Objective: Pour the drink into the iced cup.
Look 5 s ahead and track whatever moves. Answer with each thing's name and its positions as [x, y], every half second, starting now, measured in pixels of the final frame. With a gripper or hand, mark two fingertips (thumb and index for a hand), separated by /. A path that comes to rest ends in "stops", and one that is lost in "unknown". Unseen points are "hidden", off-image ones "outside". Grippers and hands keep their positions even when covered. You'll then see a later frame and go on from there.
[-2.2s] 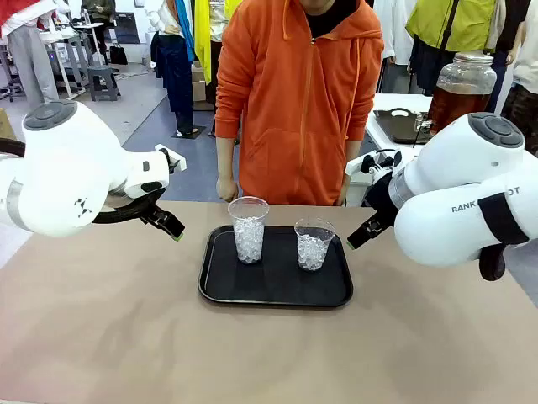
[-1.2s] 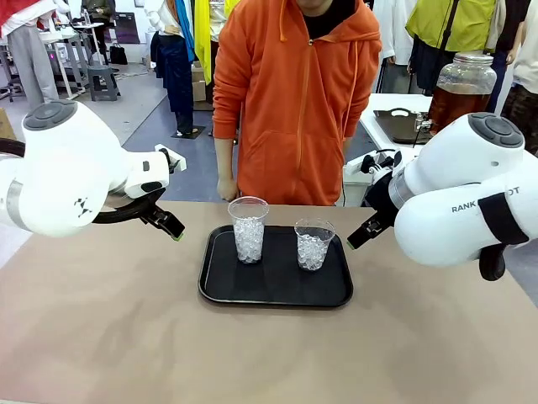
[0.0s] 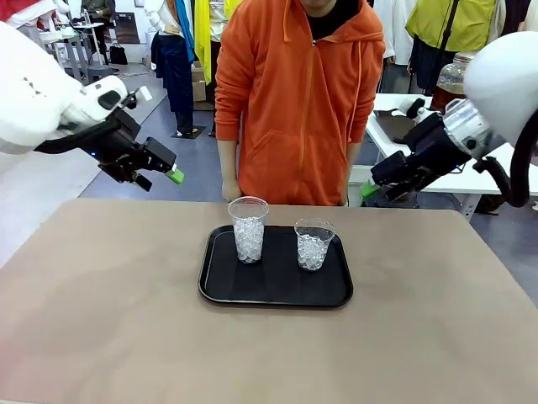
hand on the right: [340, 205]/[342, 209] [339, 206]/[344, 211] [338, 205]/[343, 211] [338, 205]/[343, 211] [339, 205]/[344, 211] [339, 205]/[344, 211] [343, 200]/[348, 206] [353, 185]/[359, 193] [364, 170]/[370, 180] [352, 170]/[356, 188] [324, 186]/[323, 217]
robot's left gripper: [180, 180]/[151, 186] [175, 178]/[152, 194] [175, 178]/[151, 193] [157, 154]/[142, 182] [156, 160]/[151, 191] [158, 151]/[158, 184] stops
robot's right gripper: [387, 198]/[362, 192] [385, 209]/[367, 192] [386, 209]/[366, 192] [386, 202]/[370, 171] [385, 198]/[381, 159] [379, 198]/[379, 158] stops

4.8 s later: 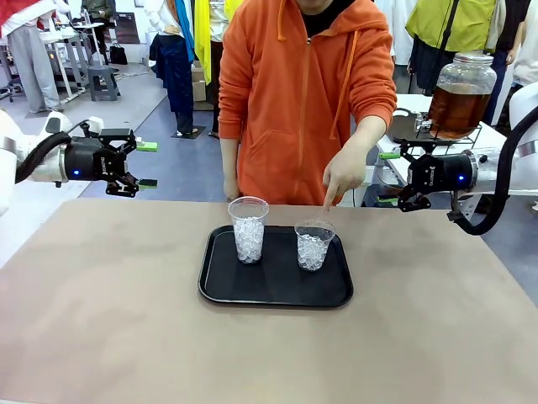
hand on the left: [238, 199]/[232, 204] [236, 199]/[230, 203] [233, 199]/[227, 202] [228, 199]/[222, 204] [220, 203]/[214, 207] [213, 204]/[207, 208] stops
hand on the right: [325, 183]/[325, 212] [321, 192]/[319, 224] [319, 190]/[317, 221] [320, 190]/[319, 224] [318, 189]/[319, 224] [315, 187]/[316, 222] stops
robot's right gripper: [378, 198]/[379, 158] [378, 198]/[379, 158] [378, 197]/[380, 157] [379, 185]/[391, 161] [381, 196]/[394, 181] [378, 191]/[392, 184] [370, 199]/[380, 217] [367, 210]/[374, 232] [368, 210]/[374, 232] [358, 223]/[365, 245] [341, 232]/[347, 254]

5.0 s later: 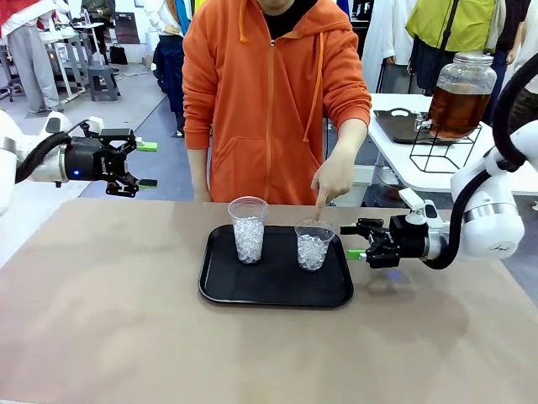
short clear plastic cup with ice: [314, 245] [314, 245] [314, 245] [313, 245] [311, 245] [310, 245] [310, 243] [311, 223] [314, 177] stops
hand on the left: [210, 204]/[204, 209] [210, 204]/[204, 209] [209, 204]/[204, 209] [211, 204]/[205, 209] [214, 204]/[208, 209] [222, 202]/[216, 206] [230, 201]/[223, 205] stops
hand on the right: [314, 188]/[317, 221] [323, 185]/[325, 210] [335, 179]/[335, 184] [323, 202]/[329, 206] [324, 203]/[331, 207] [329, 201]/[336, 206] [334, 200]/[340, 205] [338, 200]/[344, 205] [339, 200]/[345, 205] [337, 200]/[343, 205] [330, 188]/[337, 194]
robot's right gripper: [341, 232]/[347, 254] [331, 234]/[335, 255] [321, 235]/[325, 256] [313, 235]/[318, 256] [308, 237]/[312, 257] [304, 239]/[307, 259] [300, 241]/[303, 254] [302, 222]/[305, 234] [305, 173]/[309, 182] stops

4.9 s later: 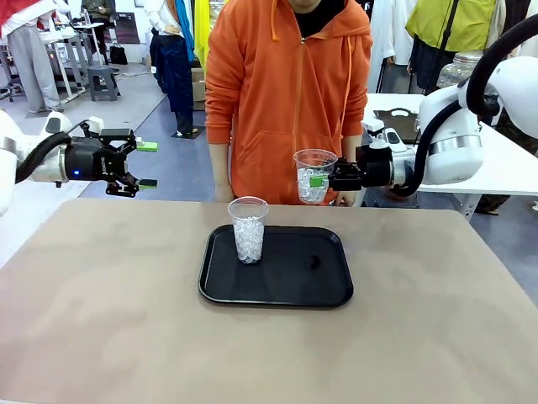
short clear plastic cup with ice: [314, 176] [314, 176] [314, 176] [314, 176] [314, 176] [314, 176] [315, 175] [315, 173] [314, 166] [317, 165] [319, 167]
hand on the right: [336, 200]/[343, 205] [307, 136]/[312, 149] [319, 146]/[297, 146] [313, 151]/[305, 157] [312, 151]/[307, 159] [312, 151]/[307, 159] [313, 151]/[307, 159] [315, 148]/[307, 156] [319, 142]/[307, 149] [321, 137]/[308, 149] [323, 142]/[308, 151]
robot's right gripper: [306, 172]/[309, 180] [306, 172]/[309, 180] [306, 172]/[309, 180] [306, 172]/[309, 180] [306, 172]/[309, 180] [306, 172]/[309, 180] [306, 172]/[309, 180] [313, 170]/[318, 182] [338, 180]/[344, 192] [367, 197]/[375, 214] [373, 208]/[382, 225]

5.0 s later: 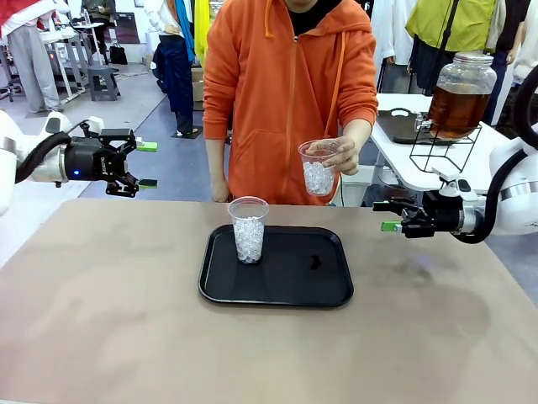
short clear plastic cup with ice: [319, 167] [326, 162] [353, 151] [389, 139] [403, 143] [407, 146] stops
hand on the left: [228, 199]/[222, 203] [229, 203]/[223, 208] [272, 200]/[267, 206] [351, 171]/[347, 179] [414, 109]/[414, 103] [425, 110]/[426, 103] [431, 112]/[434, 104] stops
hand on the right: [323, 142]/[308, 151] [329, 139]/[316, 145] [353, 131]/[349, 137] [385, 123]/[393, 130] [398, 128]/[409, 130] [401, 135]/[415, 129] stops

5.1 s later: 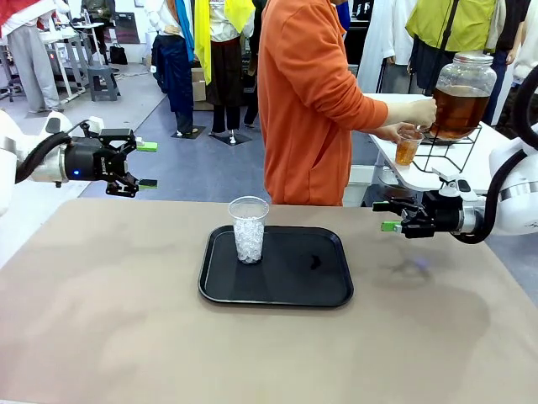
short clear plastic cup with ice: [408, 147] [406, 147] [400, 144] [386, 129] [396, 114] [404, 103] [407, 109] stops
hand on the left: [431, 111]/[435, 105] [424, 111]/[426, 105] [412, 125]/[413, 121] [377, 164]/[377, 172] [355, 183]/[353, 190] [337, 198]/[333, 205] [331, 199]/[326, 206] [323, 201]/[317, 207] [311, 204]/[306, 210] [298, 205]/[292, 211] [264, 201]/[257, 208]
hand on the right: [400, 139]/[416, 129] [399, 139]/[415, 129] [392, 136]/[408, 127] [380, 121]/[395, 115] [388, 108]/[401, 100] [396, 98]/[406, 89] [401, 102]/[408, 94] [393, 113]/[399, 108] [366, 133]/[372, 135] [353, 148]/[358, 154] [335, 178]/[339, 185]

